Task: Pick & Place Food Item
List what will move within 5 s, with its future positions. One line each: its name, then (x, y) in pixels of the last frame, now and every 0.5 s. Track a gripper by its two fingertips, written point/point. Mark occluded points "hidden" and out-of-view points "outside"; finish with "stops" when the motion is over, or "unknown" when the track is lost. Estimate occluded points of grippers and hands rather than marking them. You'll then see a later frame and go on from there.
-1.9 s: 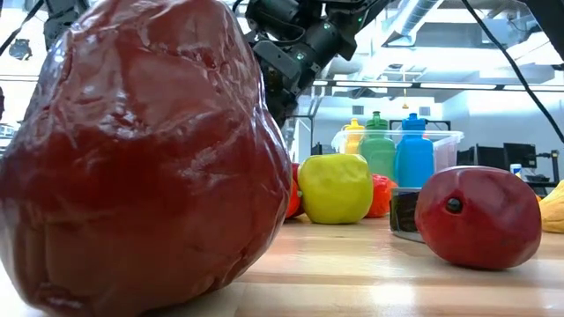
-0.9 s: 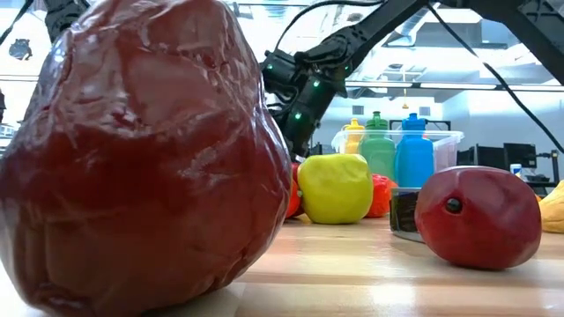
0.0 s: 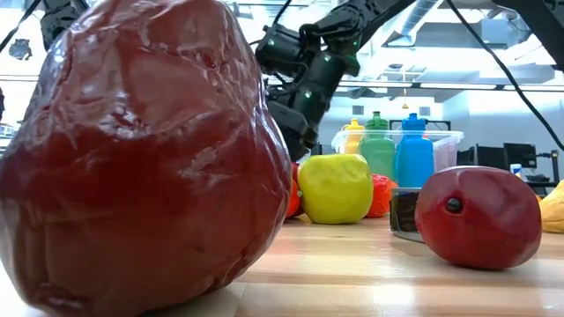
green apple: (335, 188) (335, 188) (335, 188) (335, 188) (362, 189) (368, 189) stops
red pepper: (273, 195) (273, 195) (273, 195) (270, 195) (269, 196) (289, 197) stops
red apple: (289, 189) (289, 189) (289, 189) (289, 189) (309, 189) (345, 189) stops
robot's left gripper: (206, 193)/(206, 193) (206, 195)/(206, 195) (204, 196)/(204, 196) (218, 182)/(218, 182) (179, 163)/(179, 163) (184, 204)/(184, 204) (222, 182)/(222, 182) (171, 155)/(171, 155) (113, 187)/(113, 187) (162, 204)/(162, 204) (194, 207)/(194, 207)
robot's right gripper: (269, 183)/(269, 183) (264, 208)/(264, 208) (241, 172)/(241, 172) (222, 157)/(222, 157) (253, 184)/(253, 184) (258, 208)/(258, 208) (235, 176)/(235, 176) (234, 153)/(234, 153) (229, 153)/(229, 153) (249, 206)/(249, 206) (253, 181)/(253, 181)

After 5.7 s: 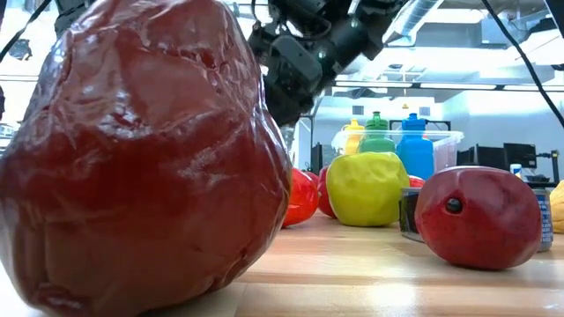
robot's left gripper: (217, 201)/(217, 201) (195, 125)/(195, 125) (244, 51)/(243, 33) (251, 118)/(235, 107) (249, 162)/(232, 162) (246, 153)/(242, 151) (177, 101)/(184, 105) (133, 140)/(139, 148) (128, 143)/(136, 154) (116, 154)/(127, 166) (121, 139)/(137, 144)
robot's right gripper: (238, 137)/(238, 137) (288, 61)/(288, 61) (356, 44)/(352, 56) (386, 0)/(377, 28) (393, 5)/(384, 34) (395, 10)/(387, 36) (396, 23)/(390, 43) (389, 25)/(385, 44) (387, 24)/(384, 44) (393, 27)/(389, 46) (396, 26)/(391, 46)

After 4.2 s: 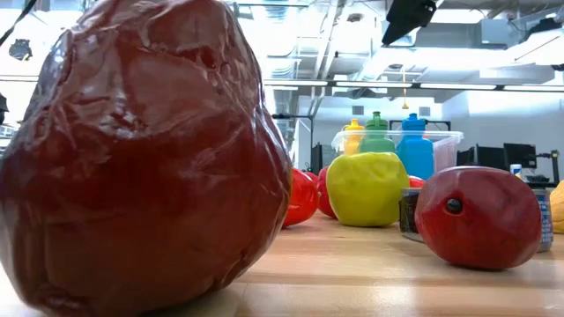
green apple: (368, 189) (368, 189) (368, 189) (368, 189) (368, 189) (356, 189) (341, 189) stops
black and blue tin can: (453, 216) (453, 216) (453, 216) (448, 217) (448, 216) (440, 198) (423, 180) (416, 185) (415, 200) (415, 208) (415, 208)
robot's left gripper: (124, 146)/(134, 160) (118, 146)/(132, 156) (150, 123)/(169, 117) (183, 71)/(198, 51) (183, 75)/(198, 56) (183, 75)/(198, 55) (210, 62)/(219, 34) (312, 85)/(313, 44) (334, 110)/(337, 78) (357, 82)/(356, 60) (323, 87)/(323, 64)
robot's right gripper: (388, 24)/(385, 44) (394, 27)/(389, 47) (428, 42)/(417, 68) (466, 160)/(458, 179) (459, 215)/(458, 216) (440, 173)/(440, 173) (408, 146)/(408, 146) (402, 144)/(402, 144) (372, 116)/(372, 116) (439, 63)/(439, 63) (469, 143)/(469, 143)

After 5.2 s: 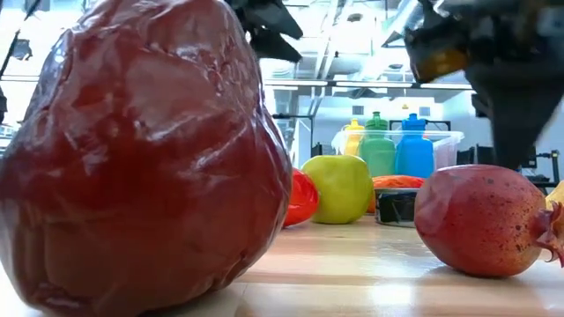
black and blue tin can: (415, 208) (381, 204) (367, 203) (367, 203) hidden hidden hidden hidden hidden hidden hidden
robot's left gripper: (301, 50)/(302, 26) (231, 35)/(230, 9) (227, 77)/(232, 51) (233, 74)/(238, 47) (233, 80)/(237, 56) (269, 146)/(266, 142) (269, 192)/(262, 198) (249, 201)/(249, 201) (238, 167)/(238, 167) (261, 68)/(259, 66) (272, 123)/(253, 117)
robot's right gripper: (503, 181)/(503, 181) (376, 201)/(376, 201) (325, 146)/(325, 146) (405, 214)/(405, 214) (274, 142)/(274, 142) (360, 58)/(360, 58) (380, 59)/(380, 59) stops

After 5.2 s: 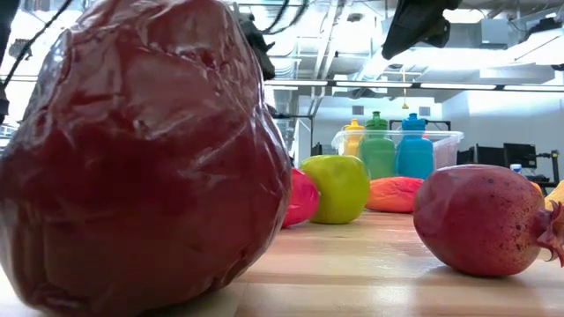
robot's left gripper: (278, 146)/(260, 142) (266, 155)/(260, 153) (208, 95)/(217, 89) (153, 128)/(164, 120) (161, 152)/(172, 144) (161, 147)/(187, 129) (144, 134)/(169, 123) (171, 118)/(173, 116) (149, 142)/(149, 142) (175, 111)/(175, 111) (156, 126)/(156, 126)

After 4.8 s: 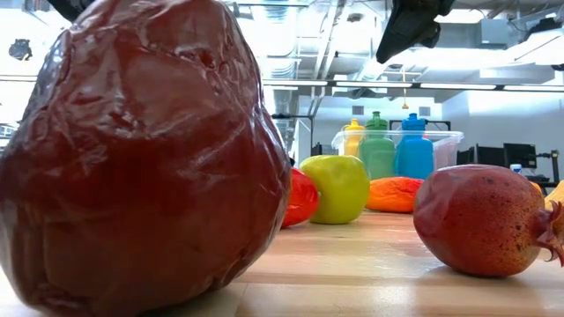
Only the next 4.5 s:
robot's left gripper: (167, 135)/(167, 135) (151, 134)/(151, 134) (174, 118)/(174, 118) (149, 139)/(149, 139) (176, 110)/(176, 110) (144, 135)/(144, 135) (167, 151)/(167, 151) (176, 105)/(176, 105) (157, 148)/(157, 148) (184, 157)/(184, 157)

